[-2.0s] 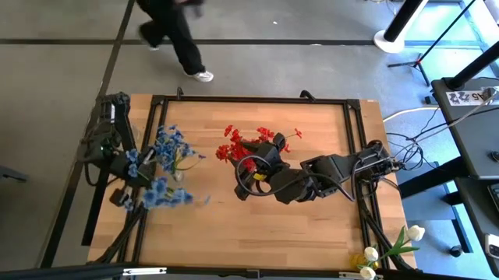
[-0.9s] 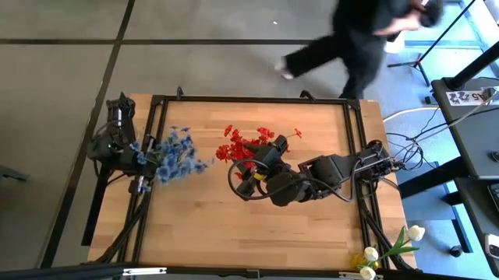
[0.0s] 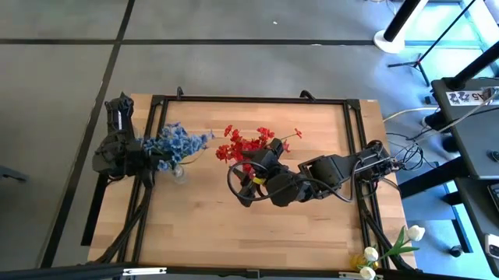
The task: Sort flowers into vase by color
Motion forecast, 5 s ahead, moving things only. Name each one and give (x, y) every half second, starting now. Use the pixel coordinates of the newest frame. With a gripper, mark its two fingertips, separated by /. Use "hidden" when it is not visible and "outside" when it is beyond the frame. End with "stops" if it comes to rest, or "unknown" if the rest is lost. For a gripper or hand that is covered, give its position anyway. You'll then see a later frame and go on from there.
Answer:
blue flower sprig: (180, 145) (179, 150) (175, 159) (166, 166) (165, 168) (167, 166) (172, 165) (173, 162) (169, 163) (165, 164) (165, 164)
blue flower bunch: (170, 152) (173, 154) (177, 155) (179, 156) (179, 156) (179, 156) (180, 158) (179, 157) (177, 158) stops
robot's left gripper: (175, 155)/(175, 155) (176, 162)/(176, 163) (170, 164)/(166, 172) (151, 133)/(145, 142) (153, 164)/(147, 176) (198, 163)/(196, 175) (183, 157)/(184, 170) (179, 160)/(180, 163) (177, 160)/(177, 161) (175, 147)/(176, 155) (188, 120)/(190, 124)
robot's right gripper: (230, 165)/(240, 151) (229, 174)/(238, 159) (230, 177)/(238, 161) (233, 178)/(241, 162) (236, 175)/(244, 160) (236, 162)/(244, 147) (243, 166)/(250, 151) (243, 167)/(250, 151) (243, 171)/(250, 155) (241, 169)/(247, 152) (221, 162)/(224, 143)

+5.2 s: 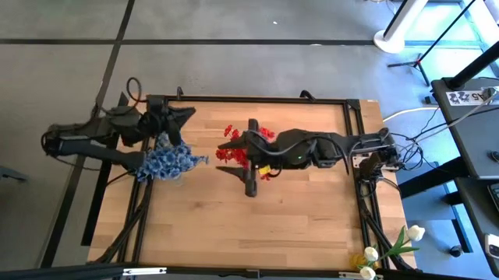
robot's left gripper: (195, 112)/(196, 113) (174, 101)/(174, 101) (152, 89)/(153, 90) (165, 98)/(165, 98) (176, 112)/(176, 112) (194, 131)/(194, 131) (190, 125)/(191, 126) stops
robot's right gripper: (215, 164)/(218, 145) (258, 146)/(260, 135) (298, 140)/(300, 131) (314, 155)/(312, 146) (327, 162)/(324, 153) (322, 171)/(319, 163) (310, 173)/(309, 166) (309, 178)/(308, 171) stops

